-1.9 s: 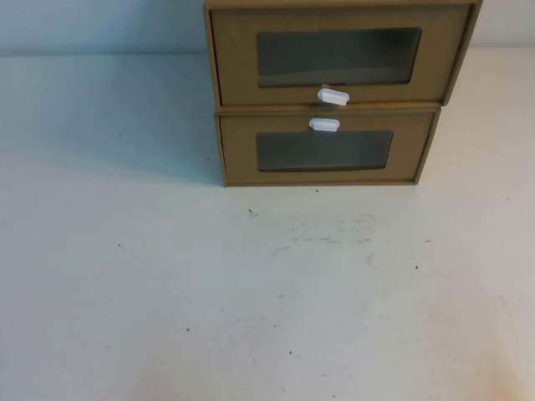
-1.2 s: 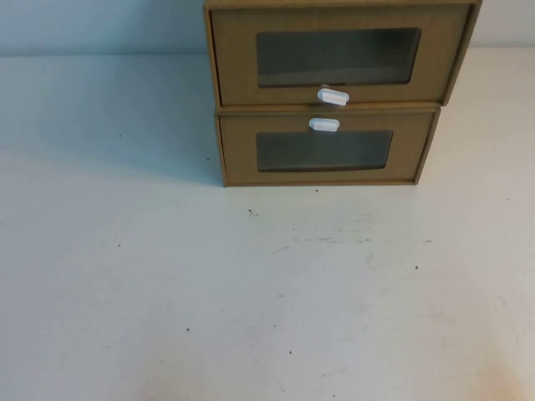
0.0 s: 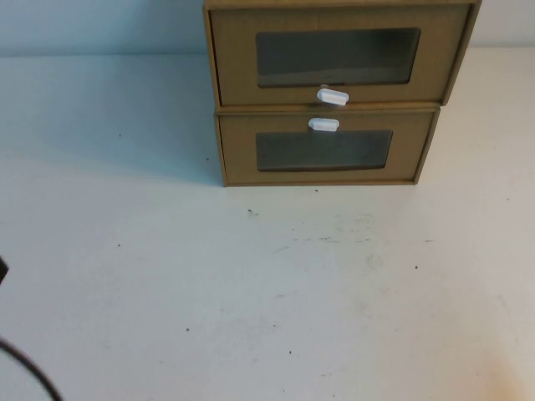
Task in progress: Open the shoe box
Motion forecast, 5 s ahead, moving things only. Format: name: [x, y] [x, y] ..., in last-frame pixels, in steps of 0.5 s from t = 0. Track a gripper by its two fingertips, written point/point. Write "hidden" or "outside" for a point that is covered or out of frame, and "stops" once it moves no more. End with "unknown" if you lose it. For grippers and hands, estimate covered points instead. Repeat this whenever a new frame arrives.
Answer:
cardboard drawer with window and white handle: [339, 55] [339, 55] [339, 55] [339, 55] [339, 55] [339, 55] [339, 55] [341, 61] [342, 65] stops
stacked brown cardboard shoe boxes: [334, 87] [334, 87] [334, 87] [334, 87] [334, 87] [334, 87] [334, 87] [337, 92] [338, 96] stops
right gripper: outside outside outside outside outside outside outside [378, 113]/[363, 152] [357, 108]/[345, 141] [337, 100]/[327, 125] [339, 99]/[331, 122]

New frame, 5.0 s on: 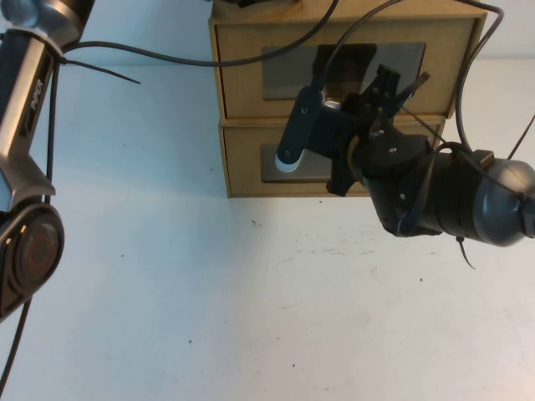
cardboard drawer with window and white handle: [343, 66] [343, 66] [343, 66] [352, 75] [361, 85] [373, 120] [378, 156] [382, 171] [374, 174] stops
stacked brown cardboard shoe boxes: [339, 97] [339, 97] [339, 97] [345, 98] [351, 99] [358, 107] stops
right gripper: [339, 99]/[331, 122] [339, 99]/[334, 116] [338, 102]/[334, 112] [348, 119]/[345, 129] [359, 136]/[355, 147] [377, 196]/[374, 208] [386, 258]/[382, 269] [399, 286]/[395, 297] [435, 305]/[413, 330] outside outside

